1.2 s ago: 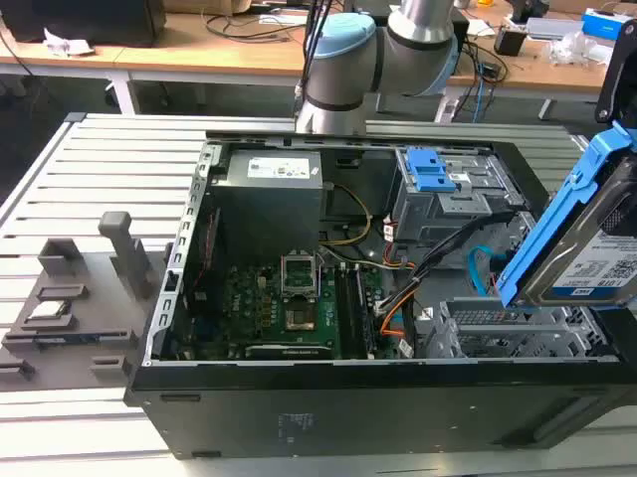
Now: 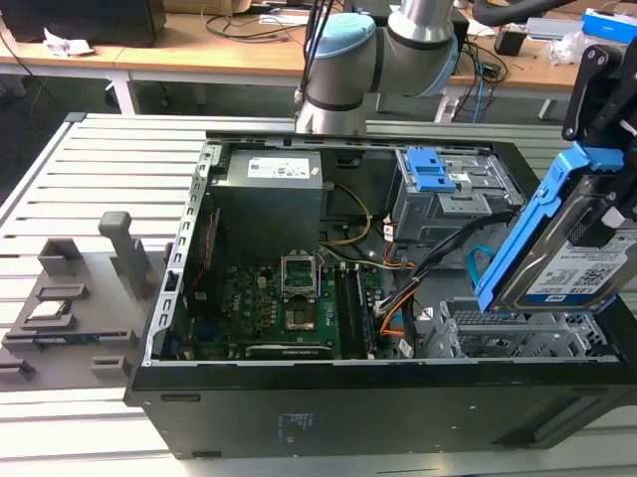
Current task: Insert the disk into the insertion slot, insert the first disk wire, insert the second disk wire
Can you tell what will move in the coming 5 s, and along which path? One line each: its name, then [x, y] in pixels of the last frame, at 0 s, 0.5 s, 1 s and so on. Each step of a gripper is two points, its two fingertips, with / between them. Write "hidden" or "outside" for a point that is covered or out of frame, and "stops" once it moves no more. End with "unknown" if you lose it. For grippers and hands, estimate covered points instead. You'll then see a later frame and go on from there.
hard disk in blue caddy: [567, 236] [561, 240] [555, 243] [548, 247] [542, 250] [539, 252] [536, 254] [535, 256] [532, 259] [530, 261] [528, 264]
black robot gripper: [589, 240]/[585, 224] [580, 243]/[577, 228] [572, 247]/[568, 232] [563, 251]/[559, 236] [554, 255]/[551, 240] [550, 257]/[547, 242] [547, 259]/[544, 244] [546, 261]/[543, 246] [543, 264]/[540, 249] [541, 267]/[538, 252] [538, 270]/[536, 255]

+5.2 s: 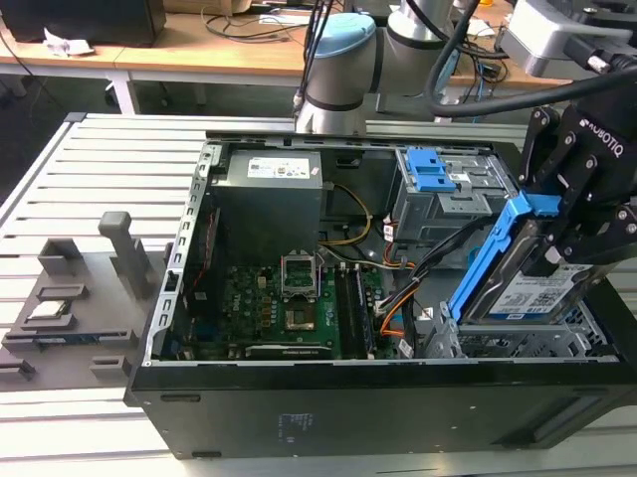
hard disk in blue caddy: [527, 265] [524, 270] [521, 275] [519, 279] [517, 283] [515, 285] [513, 287] [504, 301] [495, 314] [487, 328] [482, 336]
black robot gripper: [538, 271]/[535, 256] [535, 275]/[532, 260] [532, 279]/[529, 264] [529, 282]/[526, 267] [527, 285]/[524, 270] [524, 288]/[521, 273] [523, 290]/[520, 275] [521, 287]/[517, 273] [519, 285]/[515, 270] [517, 282]/[513, 268] [516, 280]/[512, 266]

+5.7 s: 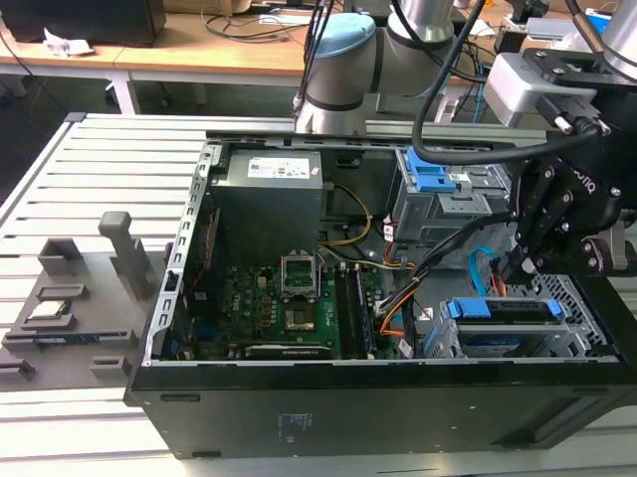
black robot gripper: [516, 280]/[512, 266] [522, 283]/[518, 269] [528, 276]/[523, 263] [535, 263]/[530, 250] [526, 255]/[522, 240] [521, 258]/[517, 240] [522, 260]/[516, 237] [524, 264]/[516, 239] [525, 269]/[518, 249] [525, 274]/[520, 258] [526, 280]/[521, 268]

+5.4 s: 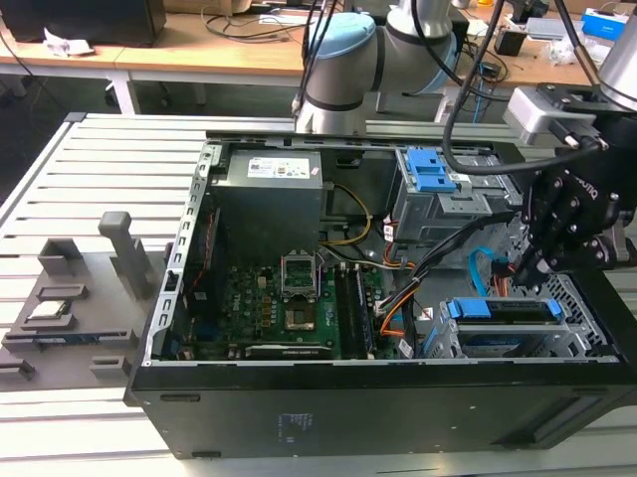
black robot gripper: [527, 284]/[523, 275] [528, 289]/[524, 281] [529, 295]/[525, 286] [530, 300]/[526, 291] [530, 301]/[527, 292] [532, 302]/[528, 293] [532, 304]/[529, 295] [531, 306]/[527, 297] [535, 301]/[530, 291] [541, 293]/[535, 280] [544, 290]/[537, 275]

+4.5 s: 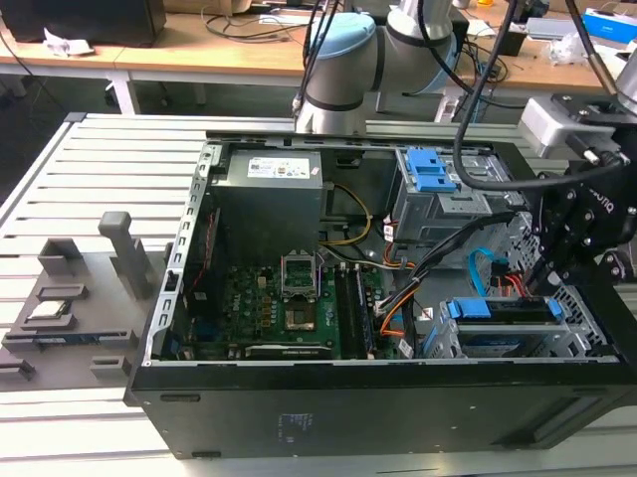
black robot gripper: [541, 293]/[535, 280] [544, 290]/[537, 275] [547, 287]/[539, 270] [550, 283]/[541, 265] [552, 280]/[542, 260] [530, 271]/[521, 250] [509, 273]/[502, 253] [499, 274]/[494, 257] [497, 272]/[493, 262] [499, 278]/[495, 268] [501, 284]/[498, 275]

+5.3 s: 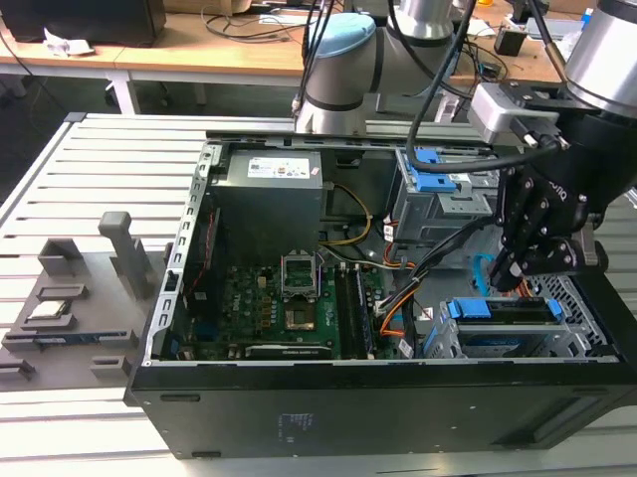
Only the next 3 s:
black robot gripper: [503, 287]/[500, 278] [509, 298]/[506, 289] [511, 301]/[508, 292] [511, 303]/[508, 294] [510, 304]/[507, 295] [515, 296]/[511, 286] [520, 289]/[515, 277]

